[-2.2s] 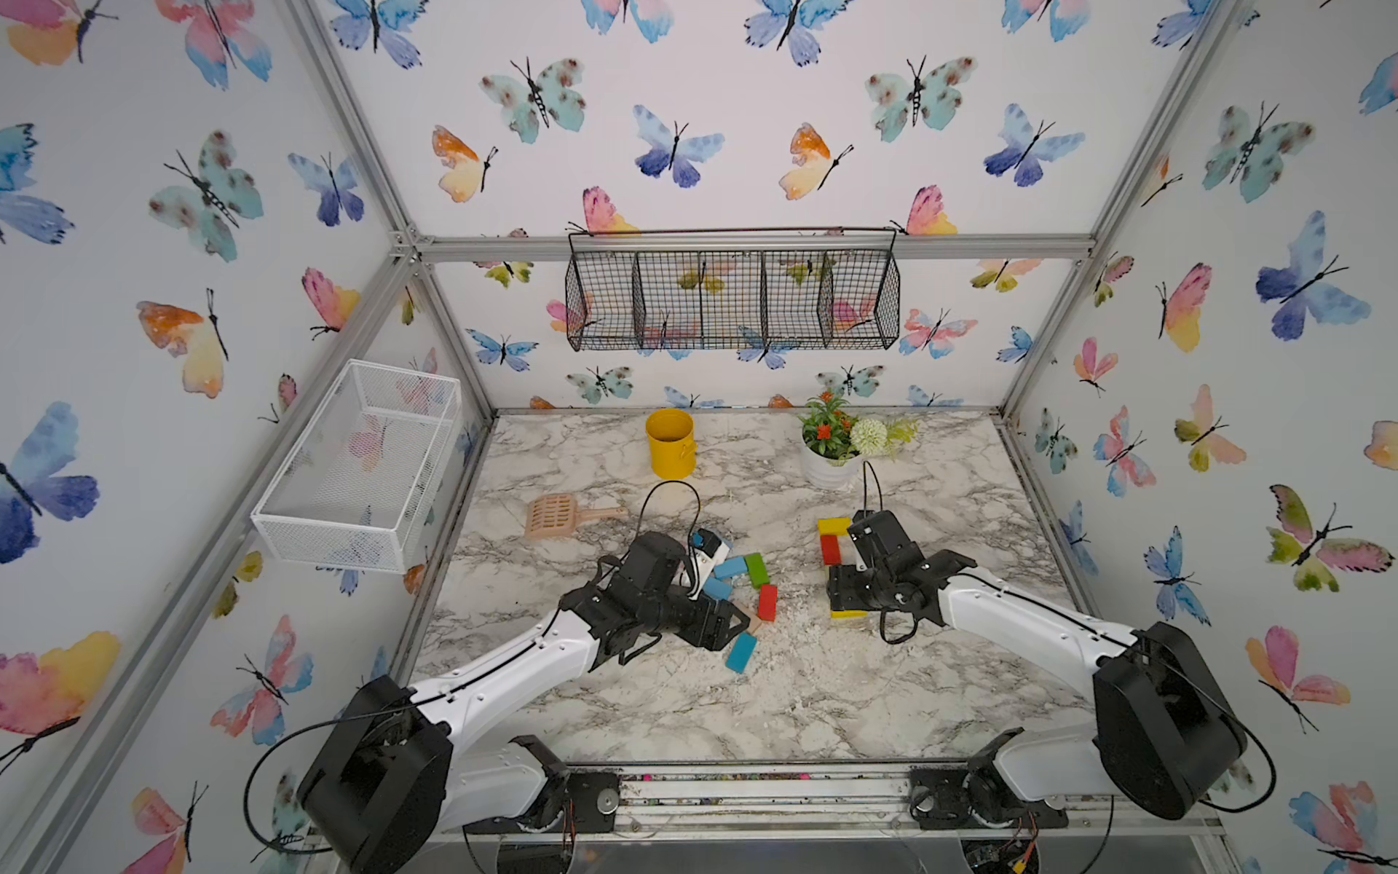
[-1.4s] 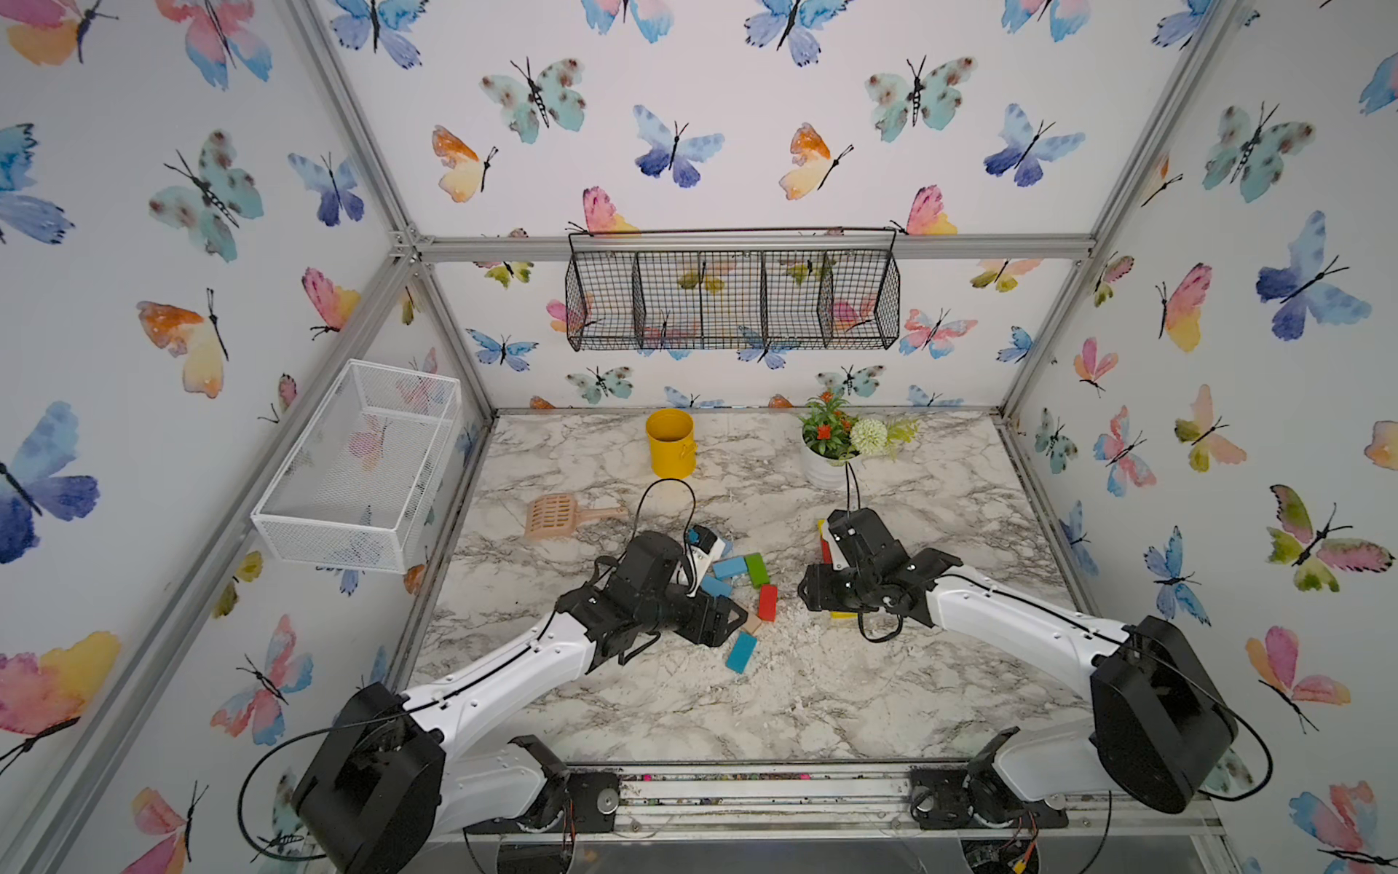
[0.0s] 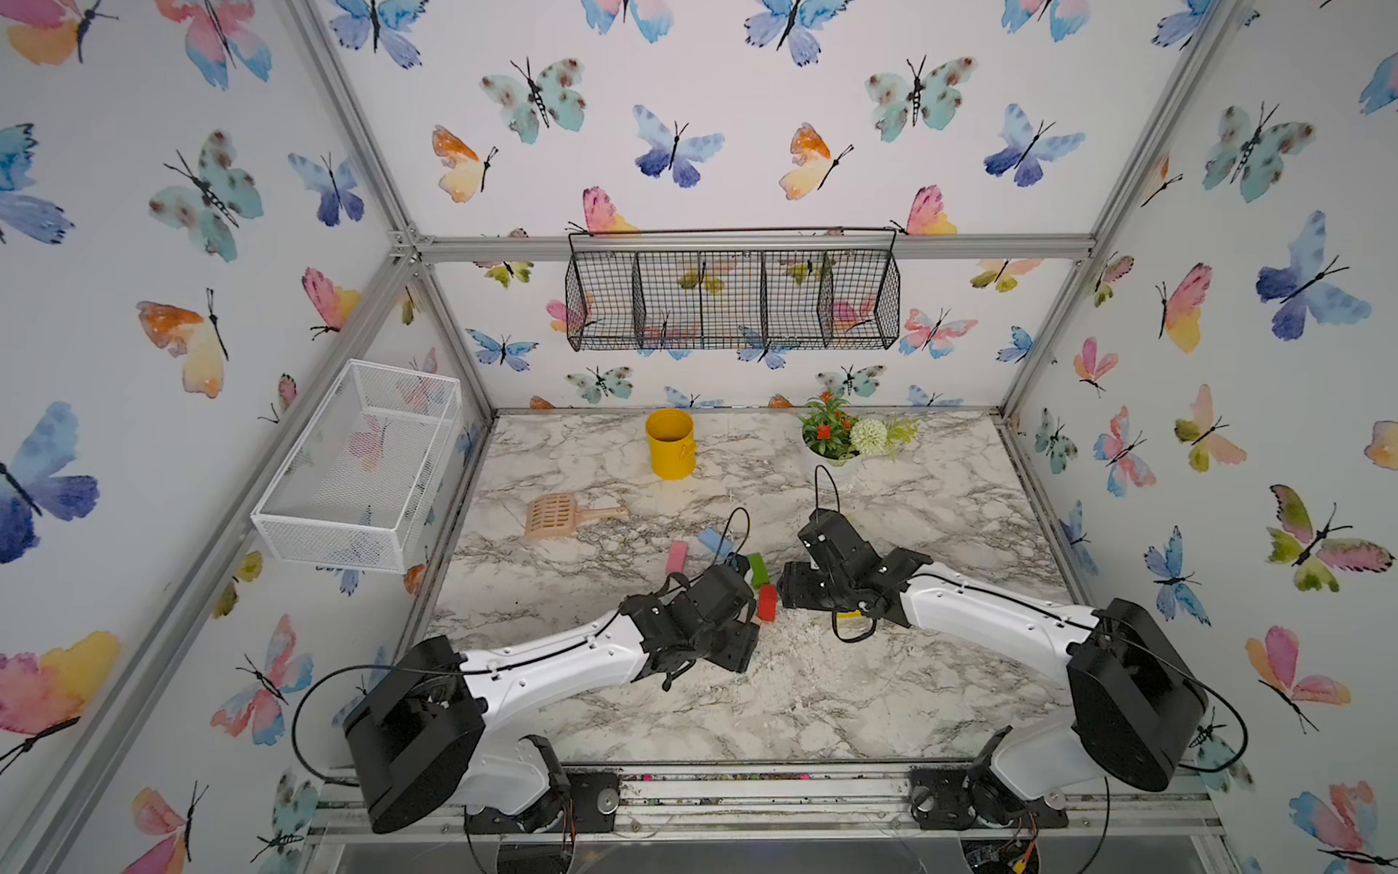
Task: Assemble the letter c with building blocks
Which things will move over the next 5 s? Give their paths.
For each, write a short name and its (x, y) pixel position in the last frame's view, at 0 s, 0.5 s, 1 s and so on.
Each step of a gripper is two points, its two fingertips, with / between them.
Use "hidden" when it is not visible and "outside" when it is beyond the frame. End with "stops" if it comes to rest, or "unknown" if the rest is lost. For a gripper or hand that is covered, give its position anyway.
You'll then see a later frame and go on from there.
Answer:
teal blue block: (741, 651) hidden hidden hidden (745, 598) (750, 593) (764, 590) (769, 588) (771, 588) (773, 588) (814, 563)
robot's left gripper: (716, 624)/(752, 640) (714, 647)/(748, 660) (726, 654)/(749, 664) (730, 654)/(745, 661) (724, 598)/(738, 608) (736, 590)/(748, 604) (750, 589)/(761, 604) (756, 590)/(766, 605) (760, 591)/(770, 606) (746, 578)/(772, 612) (717, 566)/(747, 593)
robot's right gripper: (779, 584)/(809, 587) (795, 590)/(826, 593) (805, 593)/(837, 597) (805, 587)/(836, 593) (800, 578)/(819, 584) (783, 572)/(795, 574) (783, 587)/(791, 589) (783, 596)/(787, 598) (782, 593)/(784, 594) (783, 590)/(785, 591) (845, 554)/(848, 556)

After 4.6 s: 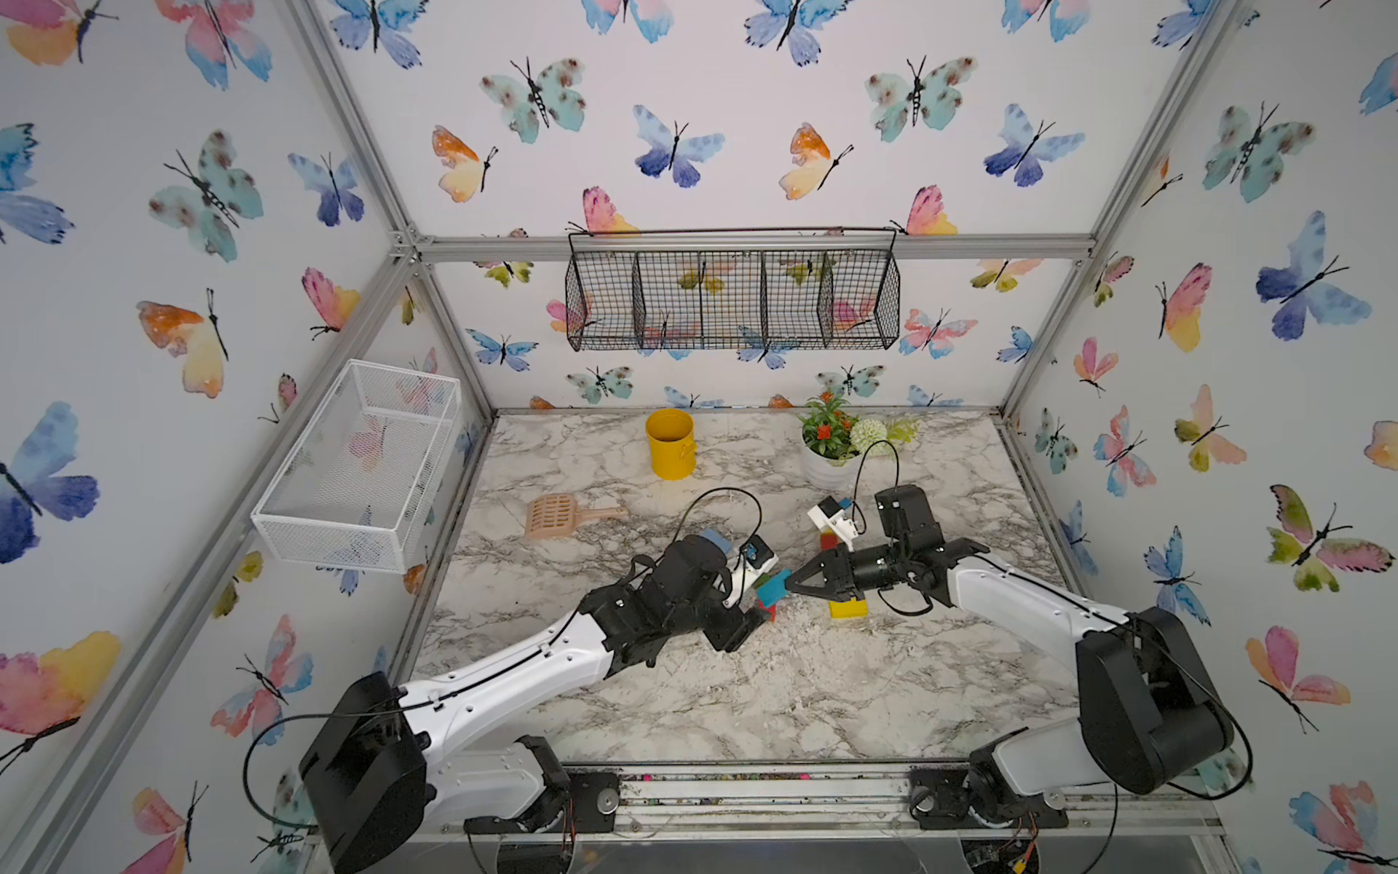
teal blue block: (773, 588) (825, 557) (876, 527) stops
robot's left gripper: (739, 579)/(766, 612) (719, 567)/(749, 594) (724, 573)/(752, 597) (725, 576)/(752, 599) (726, 573)/(755, 596) stops
robot's right gripper: (788, 586)/(790, 587) (856, 550)/(858, 553) (885, 527)/(888, 530) (886, 515)/(889, 518) (881, 519)/(883, 522) (879, 516)/(882, 519) (879, 516)/(882, 519) (875, 518)/(884, 527) (885, 513)/(902, 523) (894, 517)/(901, 520) (900, 514)/(900, 514)

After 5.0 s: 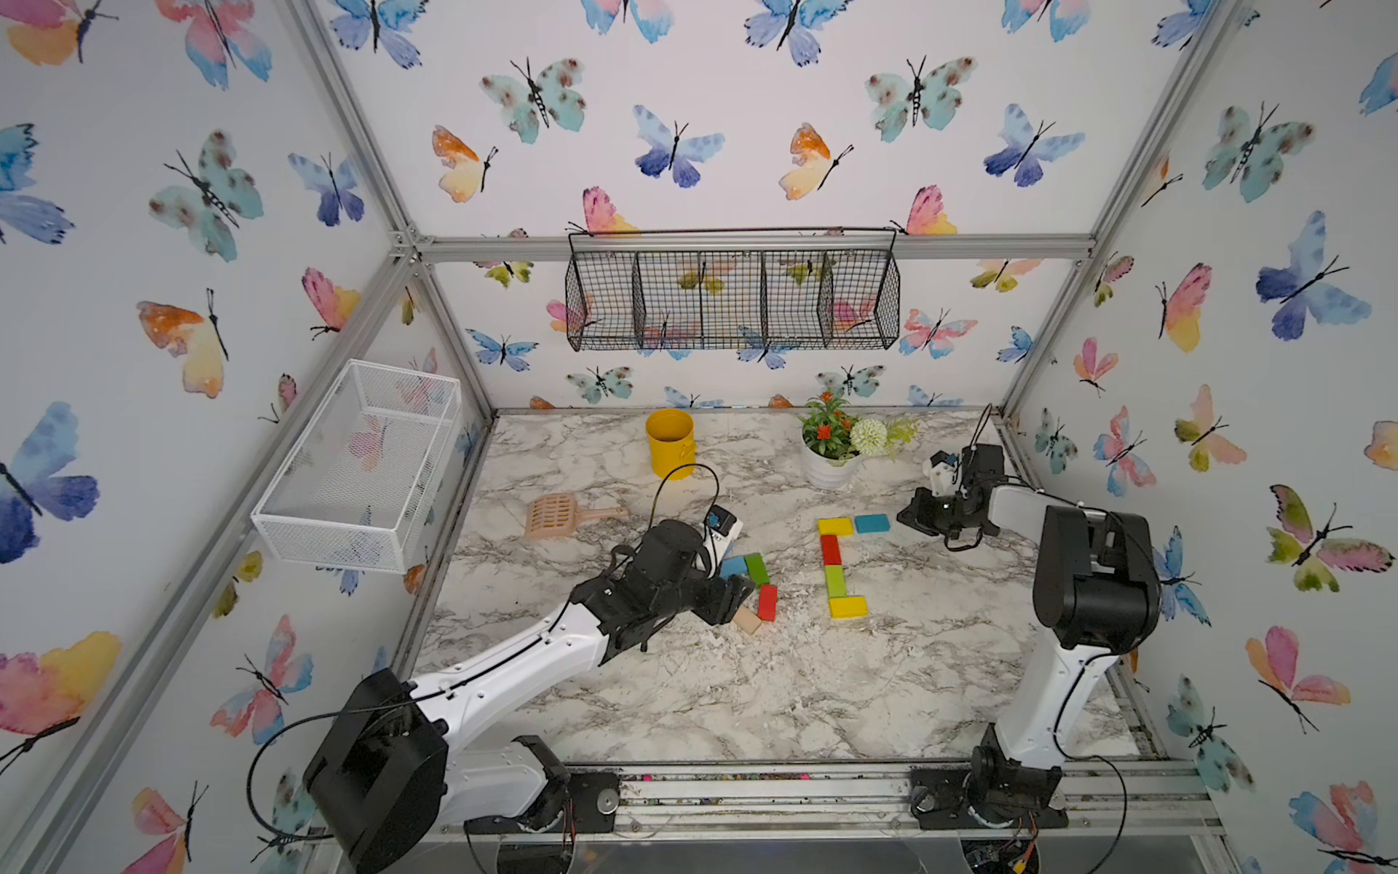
robot's right gripper: (900, 514)/(900, 514) (895, 520)/(895, 520) (889, 518)/(889, 518) (885, 518)/(885, 518) (884, 518)/(884, 518) (883, 517)/(883, 517) (886, 507)/(897, 511) (817, 542)/(838, 541) (780, 564)/(807, 558) (764, 591)/(792, 593) (759, 599)/(784, 603)

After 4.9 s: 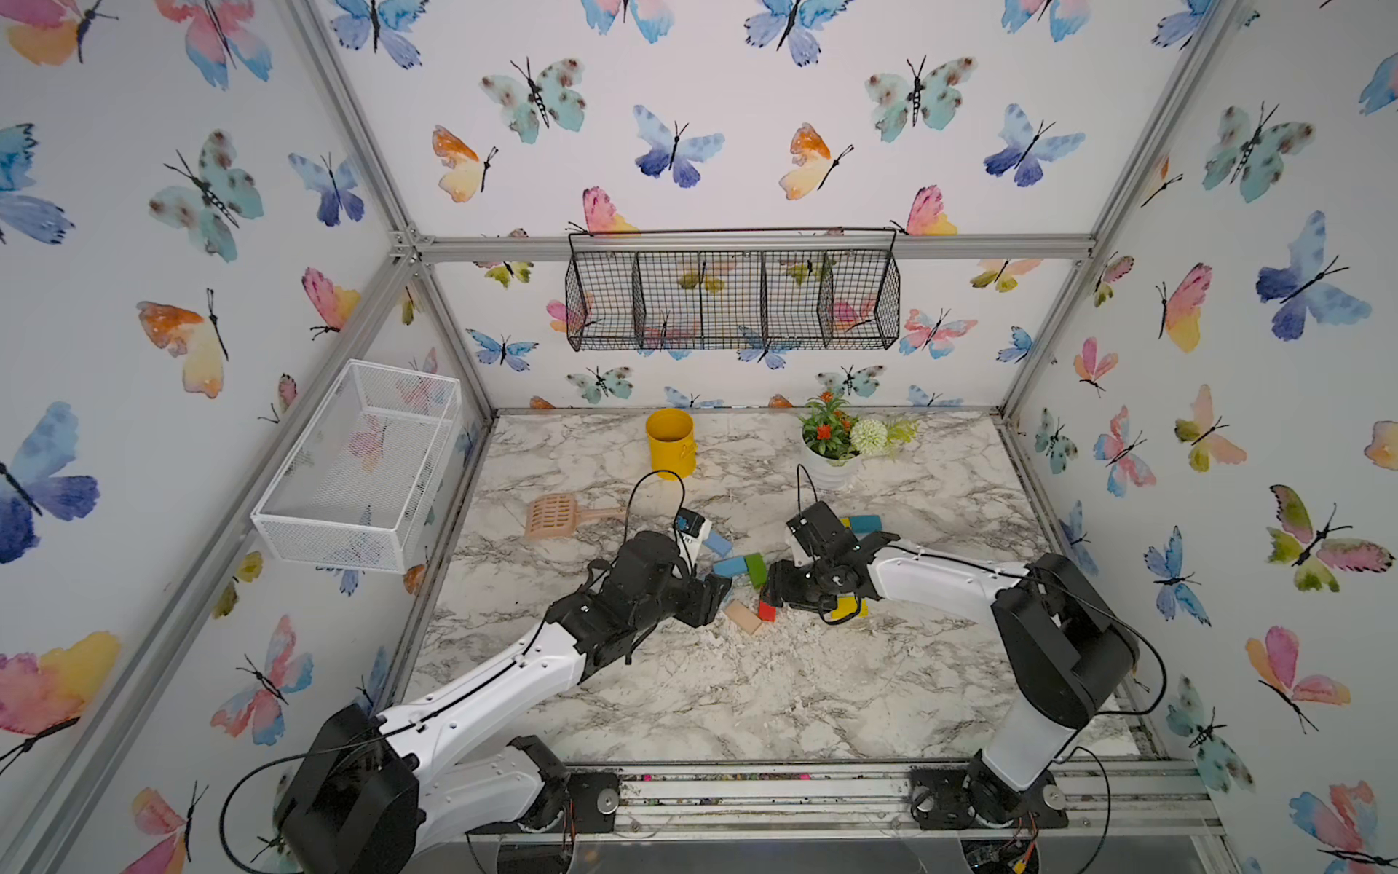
red block: (767, 601) (767, 601) (767, 601) (767, 601) hidden hidden hidden hidden (889, 603) stops
robot's right gripper: (760, 594)/(787, 598) (750, 592)/(775, 595) (760, 596)/(780, 593) (755, 597)/(779, 596) (751, 604)/(771, 601) (766, 605)/(780, 600) (778, 593)/(793, 589) (853, 593)/(870, 594) (883, 602)/(899, 605) stops

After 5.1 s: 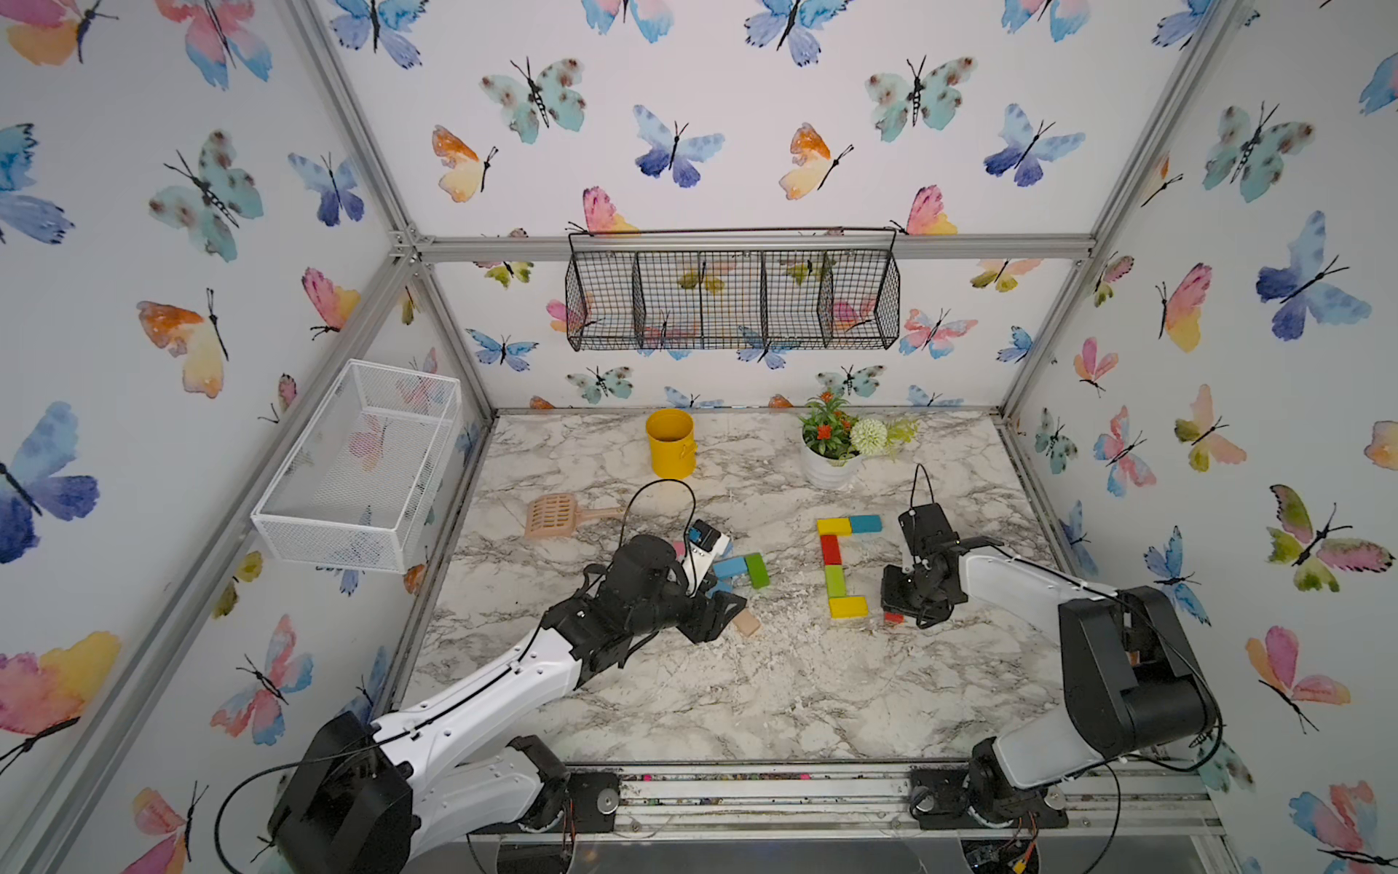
robot's right gripper: (885, 601)/(902, 605) (877, 589)/(905, 597) (904, 595)/(910, 597) (911, 609)/(912, 609) (903, 616)/(903, 616) (895, 614)/(895, 614) (889, 611)/(889, 611) (886, 609)/(886, 609) (889, 571)/(906, 577) (884, 559)/(893, 562) (886, 564)/(887, 564)

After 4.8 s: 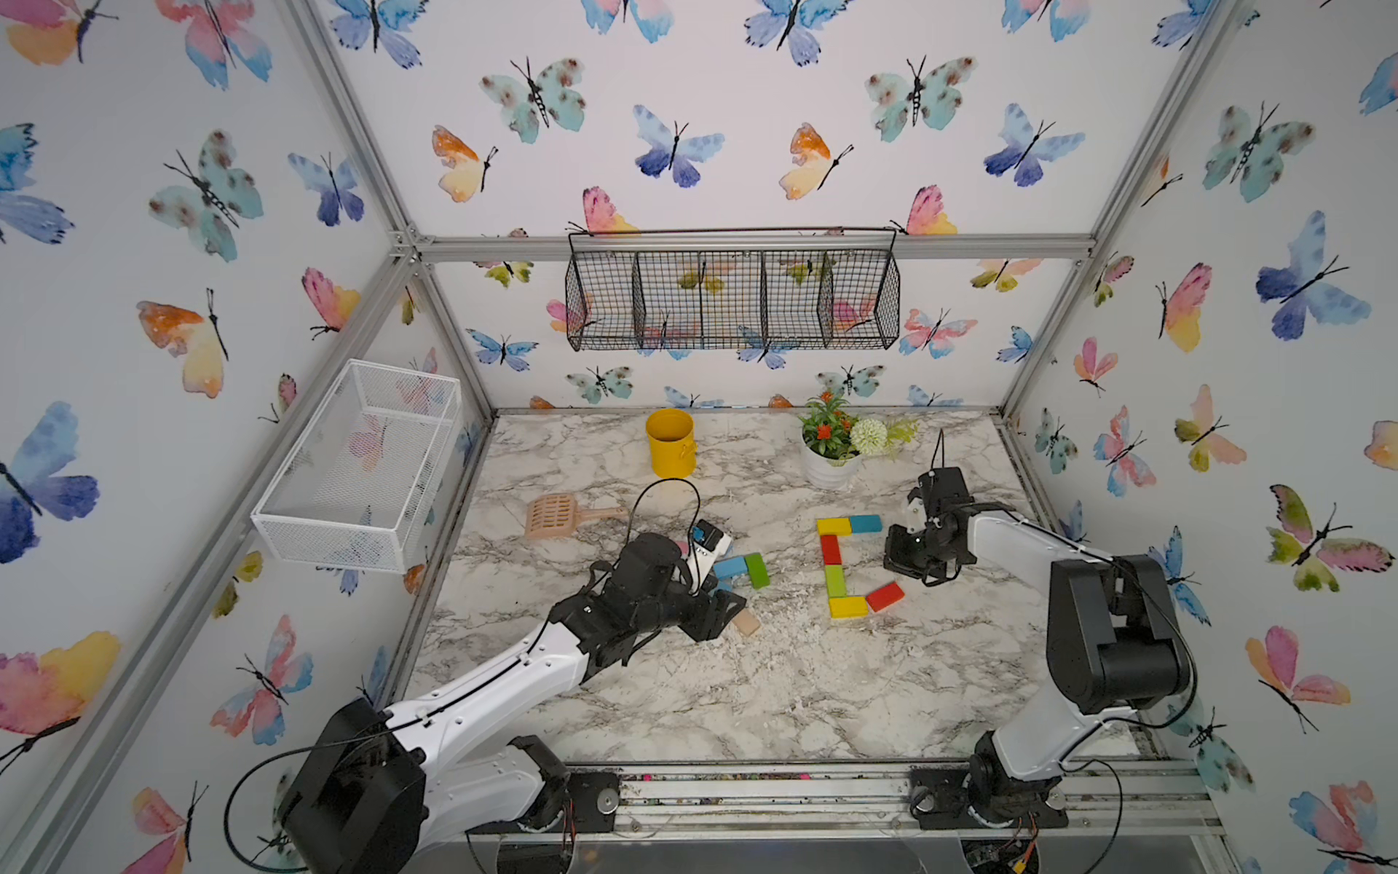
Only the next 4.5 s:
robot's right gripper: (886, 562)/(888, 563) (886, 576)/(887, 576) (888, 580)/(889, 580) (901, 571)/(905, 572) (915, 587)/(917, 587) (913, 593)/(913, 593) (907, 593)/(908, 593) stops

